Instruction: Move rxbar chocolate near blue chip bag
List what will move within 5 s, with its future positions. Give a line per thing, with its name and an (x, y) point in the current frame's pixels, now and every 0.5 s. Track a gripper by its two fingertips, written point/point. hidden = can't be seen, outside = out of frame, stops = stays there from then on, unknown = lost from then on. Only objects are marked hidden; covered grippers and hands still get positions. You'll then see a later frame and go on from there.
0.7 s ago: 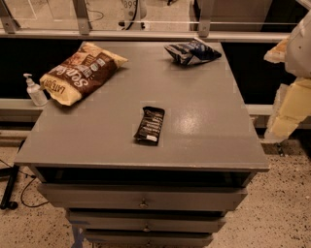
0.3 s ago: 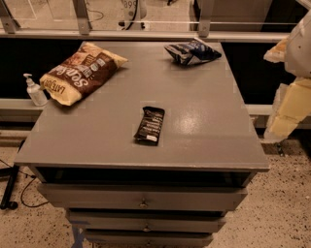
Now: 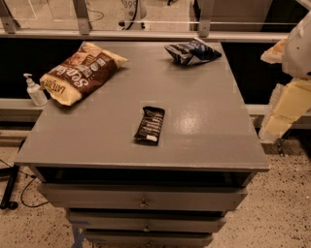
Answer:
black rxbar chocolate bar: (150, 125) (150, 125) (150, 125) (150, 125) (150, 125) (150, 125) (150, 124) (150, 123) (149, 122) (151, 120) (156, 115)
robot gripper with yellow fingers: (261, 139)/(261, 58) (237, 140)/(241, 68) (216, 141)/(223, 74) (198, 142)/(206, 78) (192, 144)/(202, 80) (169, 147)/(181, 88) (155, 144)/(167, 94) (146, 139)/(156, 99) (136, 133)/(145, 104) (139, 127)/(146, 105) (146, 118)/(150, 106)

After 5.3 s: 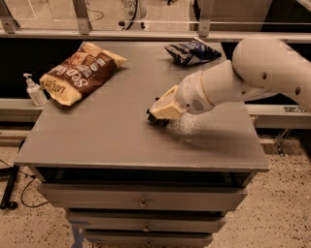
black rxbar chocolate bar: (160, 112) (171, 101) (177, 99) (184, 95) (197, 83) (200, 74) (202, 70) (204, 67) stops
robot gripper with yellow fingers: (151, 112)/(153, 106) (162, 100)/(164, 95) (169, 97)/(171, 93) (177, 94)/(178, 89) (190, 84)/(192, 79) (194, 74)/(195, 70) (197, 70)/(198, 65) (199, 67)/(201, 62) (199, 77)/(201, 56) (203, 88)/(206, 42) (206, 89)/(212, 36)

